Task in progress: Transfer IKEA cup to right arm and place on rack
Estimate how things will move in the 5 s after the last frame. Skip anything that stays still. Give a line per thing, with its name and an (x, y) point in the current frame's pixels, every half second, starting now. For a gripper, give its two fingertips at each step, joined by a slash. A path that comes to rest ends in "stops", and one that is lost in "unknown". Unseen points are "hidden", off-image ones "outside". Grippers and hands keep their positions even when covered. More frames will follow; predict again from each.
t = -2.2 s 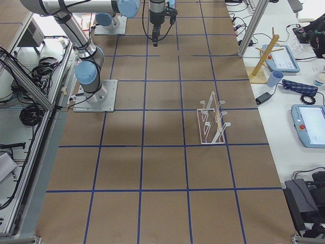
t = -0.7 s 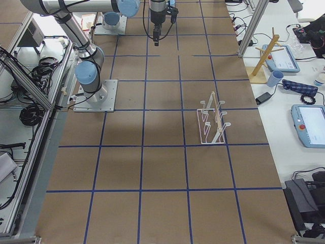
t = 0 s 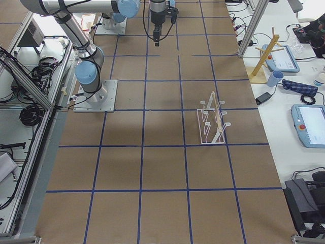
robot's left gripper: outside outside outside/(160, 0) outside/(160, 1) (162, 0)/(161, 2) (161, 1)/(161, 1) (160, 1)/(160, 1) outside outside outside (167, 0)/(167, 0)
robot's right gripper: (160, 36)/(157, 46) (160, 36)/(157, 46) (160, 36)/(157, 46) (159, 36)/(157, 46) (160, 36)/(157, 46) (160, 37)/(157, 47) (159, 38)/(157, 48) (159, 38)/(156, 48) (160, 31)/(158, 43) (168, 11)/(162, 27) outside/(171, 8)

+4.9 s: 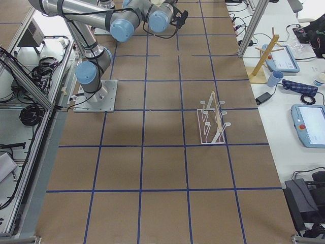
robot's left gripper: (167, 0)/(167, 0) (169, 1)/(169, 0) (168, 0)/outside outside outside outside outside outside (166, 1)/outside outside outside
robot's right gripper: outside/(171, 9) outside/(169, 9) outside/(164, 14) outside/(164, 8) outside/(166, 8) outside/(165, 5) outside/(165, 3) outside/(166, 2) stops

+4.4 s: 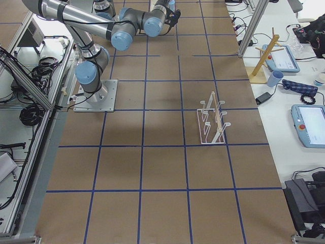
pale pink cup: hidden hidden (170, 5) (165, 23) (162, 41) (163, 62) (175, 69) (186, 75) (192, 83) (198, 91) (199, 95)
robot's left gripper: outside outside (167, 0)/outside (174, 3)/(174, 4) outside outside outside outside outside outside outside
robot's right gripper: outside/(166, 1) outside/(167, 0) outside/(170, 6) (172, 11)/(167, 22) (165, 35)/(162, 45) (163, 55)/(163, 64) (173, 61)/(175, 69) (186, 64)/(190, 71) (191, 75)/(195, 82) (198, 82)/(203, 90) (200, 88)/(204, 97)

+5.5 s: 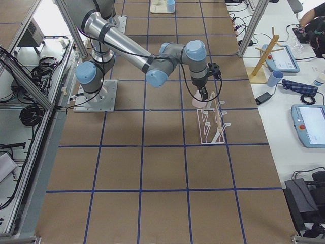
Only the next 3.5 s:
pale pink cup: (200, 100) (200, 101) (199, 104) (200, 105) stops
robot's right gripper: (200, 91)/(204, 100) (201, 93)/(204, 102) (200, 95)/(203, 104) (199, 96)/(203, 107) (197, 92)/(202, 104) (185, 72)/(187, 85) (174, 47)/(172, 60) (162, 35)/(161, 46)

